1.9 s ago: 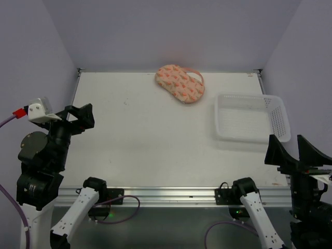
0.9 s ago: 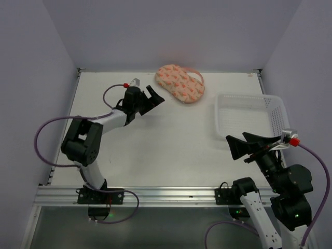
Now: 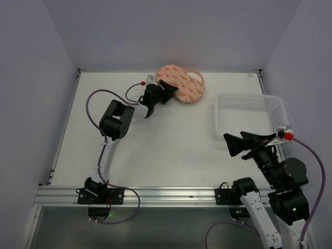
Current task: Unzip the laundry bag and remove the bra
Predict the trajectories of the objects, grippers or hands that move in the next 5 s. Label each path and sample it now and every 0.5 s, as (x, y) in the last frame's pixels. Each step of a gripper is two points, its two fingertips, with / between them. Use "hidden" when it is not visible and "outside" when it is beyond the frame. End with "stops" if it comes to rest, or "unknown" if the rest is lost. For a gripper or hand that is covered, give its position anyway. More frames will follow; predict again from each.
peach patterned mesh laundry bag: (180, 84) (176, 92) (160, 112) (155, 118) (154, 118) (154, 118) (154, 119) (160, 117) (159, 117) (158, 117) (158, 120)
robot's left gripper: (173, 94)/(178, 88) (172, 100)/(172, 100) (156, 116)/(156, 116) (150, 123)/(150, 123) (150, 124)/(150, 124) (149, 124)/(149, 124) (147, 124)/(147, 124) (146, 121)/(149, 119) (136, 131)/(147, 120) (147, 136)/(150, 133) (140, 130)/(140, 130)
robot's right gripper: (226, 134)/(240, 132) (214, 131)/(228, 128) (187, 137)/(200, 134) (163, 146)/(173, 142) (153, 139)/(161, 136) (157, 135)/(159, 134) (167, 138)/(167, 138) (174, 142)/(174, 142) (157, 143)/(157, 143) (153, 143)/(153, 143) (180, 140)/(180, 140)

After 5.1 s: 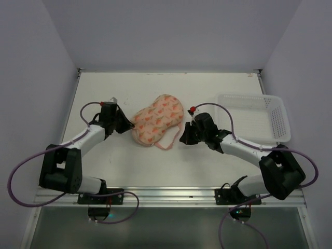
peach patterned mesh laundry bag: (158, 120) (161, 109) (161, 109) (160, 109) (159, 109) (158, 110) (157, 111) (157, 115) (159, 122) (154, 121) (149, 120)
robot's left gripper: (134, 126)/(134, 126) (131, 124)/(143, 117) (144, 135)/(152, 127) (150, 128)/(150, 128) (149, 124)/(149, 124) (148, 124)/(148, 124) (148, 124)/(148, 124) (146, 127)/(146, 127) (134, 129)/(134, 129) (131, 114)/(141, 105) (137, 135)/(147, 125)
robot's right gripper: (180, 140)/(180, 140) (158, 141)/(166, 140) (164, 139)/(178, 136) (164, 139)/(177, 136) (157, 137)/(166, 135) (155, 135)/(161, 133) (154, 133)/(158, 131) (161, 135)/(161, 135) (181, 130)/(181, 130) (158, 138)/(158, 138) (152, 140)/(152, 140)

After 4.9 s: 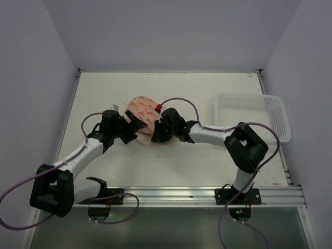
peach patterned mesh laundry bag: (149, 120) (149, 120) (152, 119) (163, 115) (170, 114) (169, 116) (153, 120) (147, 121) stops
robot's left gripper: (138, 136)/(147, 125) (147, 136)/(154, 129) (148, 133)/(148, 133) (146, 120)/(156, 114) (149, 138)/(157, 131) (153, 132)/(153, 132) (143, 143)/(143, 143) (125, 142)/(134, 135) (125, 115)/(134, 112) (131, 113)/(137, 112) (132, 117)/(134, 116)
robot's right gripper: (152, 140)/(152, 140) (151, 140)/(151, 140) (168, 144)/(168, 144) (162, 145)/(162, 145) (156, 141)/(156, 141) (162, 147)/(162, 147) (169, 141)/(169, 141) (157, 143)/(168, 140) (168, 133)/(182, 129) (177, 139)/(190, 135) (177, 140)/(191, 136)

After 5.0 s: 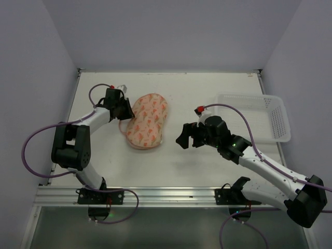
peach patterned mesh laundry bag: (147, 121) (150, 122) (156, 123) (163, 128) (163, 128) (163, 128) (163, 128) (163, 128) (163, 129) stops
pink bra: hidden hidden (147, 121) (147, 121) (147, 121) (147, 121) (147, 121) (147, 121) (149, 119) (156, 112) (199, 90)
robot's left gripper: (132, 117)/(134, 116) (135, 113)/(135, 113) (173, 115)/(173, 115) (200, 124)/(209, 125) (160, 109)/(172, 106) (115, 124)/(130, 118) (117, 135)/(132, 129) (118, 136)/(133, 131) (118, 138)/(133, 132) (116, 135)/(132, 130) (116, 134)/(131, 129)
robot's right gripper: (177, 140)/(191, 136) (178, 140)/(191, 136) (189, 135)/(204, 132) (207, 142)/(221, 140) (193, 135)/(209, 133) (160, 103)/(174, 102) (154, 105)/(166, 105) (158, 107)/(163, 107) (164, 109)/(164, 109) (164, 94)/(164, 94) (218, 67)/(218, 67)

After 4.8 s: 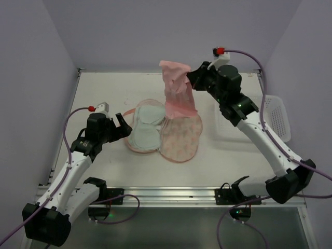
peach patterned mesh laundry bag: (164, 131) (164, 131) (164, 131) (164, 131) (164, 131) (164, 131) (164, 133) (162, 146) (161, 150) stops
pink bra: (178, 90) (229, 89) (236, 102) (240, 117) (245, 123) stops
pale mint bra: (148, 127) (148, 127) (148, 127) (148, 127) (148, 127) (148, 127) (148, 128) (150, 136) stops
robot's left gripper: (116, 134)/(131, 129) (117, 134)/(132, 129) (118, 135)/(133, 130) (118, 136)/(133, 130) (119, 136)/(133, 131) (119, 142)/(134, 136) (118, 145)/(133, 138) (116, 140)/(131, 134) stops
robot's right gripper: (189, 74)/(189, 74) (255, 69)/(255, 69) (250, 92)/(250, 92) (257, 110)/(257, 110) (262, 97)/(273, 110) (188, 92)/(202, 92) (151, 112)/(163, 108) (154, 138)/(168, 138) (154, 124)/(168, 122) (162, 121)/(173, 119) (160, 124)/(169, 121)

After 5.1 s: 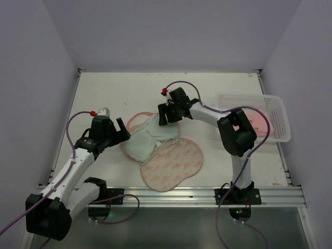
peach patterned mesh laundry bag: (161, 150) (159, 152) (159, 152) (159, 152) (159, 152) (159, 152) (159, 152) (159, 152) (160, 151) (155, 136) (154, 132)
pale mint bra: (151, 138) (148, 140) (166, 104) (232, 78) (236, 99) (239, 113) (241, 117) stops
robot's left gripper: (114, 141)/(129, 135) (114, 141)/(129, 135) (113, 140)/(129, 134) (113, 139)/(129, 133) (114, 140)/(129, 134) (116, 140)/(131, 135) (122, 142)/(138, 140) (151, 145)/(166, 151) (173, 161)/(184, 171) (172, 132)/(186, 138) (179, 135)/(191, 138)
robot's right gripper: (160, 124)/(168, 121) (163, 122)/(163, 122) (175, 94)/(175, 94) (243, 71)/(243, 71) (251, 88)/(251, 88) (252, 107)/(253, 107) (260, 98)/(274, 107) (247, 92)/(261, 102) (234, 105)/(247, 114) (232, 109)/(244, 116) (229, 110)/(242, 118)

